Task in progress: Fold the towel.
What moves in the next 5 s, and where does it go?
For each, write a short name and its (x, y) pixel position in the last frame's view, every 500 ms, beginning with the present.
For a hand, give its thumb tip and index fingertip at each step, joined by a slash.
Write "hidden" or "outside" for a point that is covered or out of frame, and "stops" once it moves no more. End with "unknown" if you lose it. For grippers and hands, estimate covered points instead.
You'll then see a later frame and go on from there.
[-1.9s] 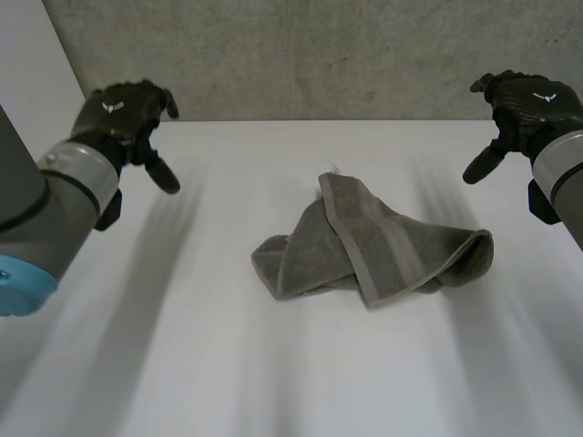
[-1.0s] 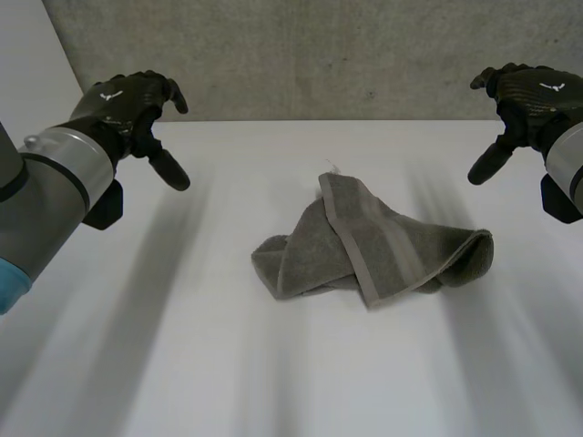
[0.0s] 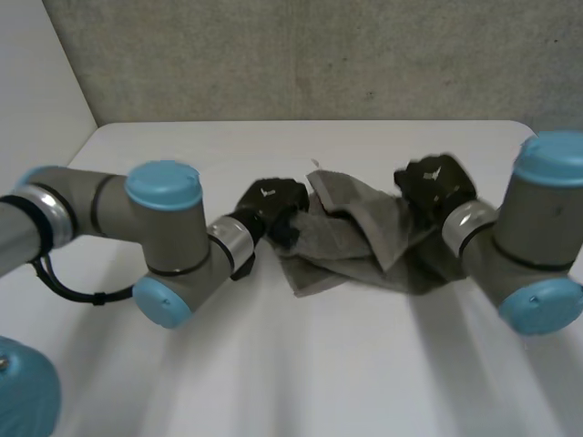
gray towel: (366, 239) (332, 249) (326, 275) (317, 278) (317, 278) (328, 274) (343, 268) (353, 217) (340, 170) (308, 189) (273, 203)
left hand: (293, 240)/(304, 211) (210, 228)/(225, 206) (233, 310)/(251, 277) (219, 287)/(240, 215) (194, 355)/(208, 292) (213, 345)/(226, 293) (226, 312)/(237, 275) (198, 189)/(210, 162) (172, 86)/(187, 61) (198, 146)/(207, 125) (205, 218)/(212, 198)
right hand: (417, 218)/(400, 186) (461, 231)/(447, 198) (494, 308)/(475, 297) (404, 226)/(363, 147) (290, 259)/(257, 218) (316, 247)/(290, 221) (353, 231)/(331, 212) (408, 157)/(382, 129) (414, 83)/(390, 50) (383, 145)/(364, 117) (392, 218)/(373, 192)

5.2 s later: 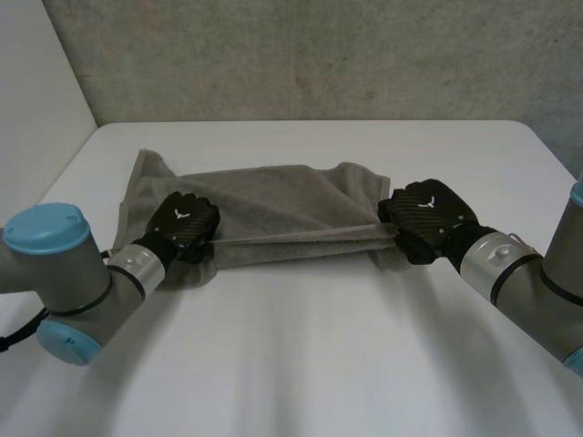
gray towel: (257, 217) (255, 226) (253, 228) (253, 228) (254, 227) (256, 226) (263, 217) (281, 189) (291, 177) (290, 186) (292, 194)
left hand: (208, 252)/(213, 233) (189, 268)/(200, 211) (144, 296)/(161, 238) (122, 300)/(142, 249) (124, 295)/(137, 258) (123, 277)/(131, 260) (114, 237)/(121, 222) (101, 138)/(108, 121) (105, 106)/(113, 88) (134, 175)/(141, 158) (144, 188)/(150, 171)
right hand: (403, 246)/(384, 220) (424, 237)/(410, 213) (419, 245)/(404, 222) (418, 251)/(404, 228) (418, 253)/(404, 230) (419, 251)/(404, 228) (425, 218)/(410, 194) (438, 117)/(421, 89) (437, 95)/(418, 64) (415, 192)/(394, 161) (413, 216)/(391, 186)

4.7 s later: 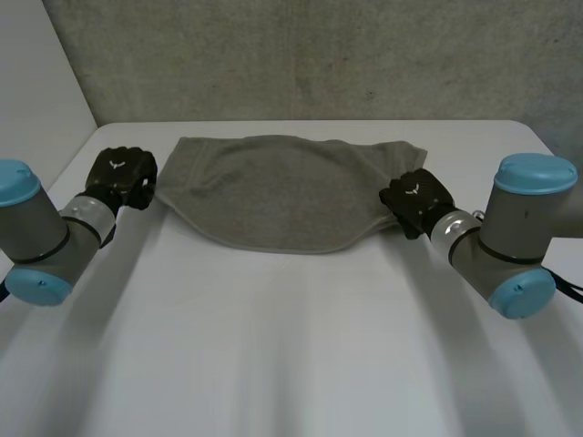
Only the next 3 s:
gray towel: (290, 189) (293, 197) (297, 204) (298, 211) (296, 216) stops
left hand: (146, 202)/(153, 186) (142, 179)/(148, 162) (139, 157)/(144, 138) (148, 160)/(151, 122) (159, 186)/(161, 129) (162, 218)/(164, 160) (163, 238)/(165, 178)
right hand: (406, 231)/(384, 200) (418, 205)/(396, 176) (429, 180)/(408, 152) (432, 173)/(409, 127) (435, 191)/(412, 134) (447, 225)/(430, 186) (454, 246)/(440, 217)

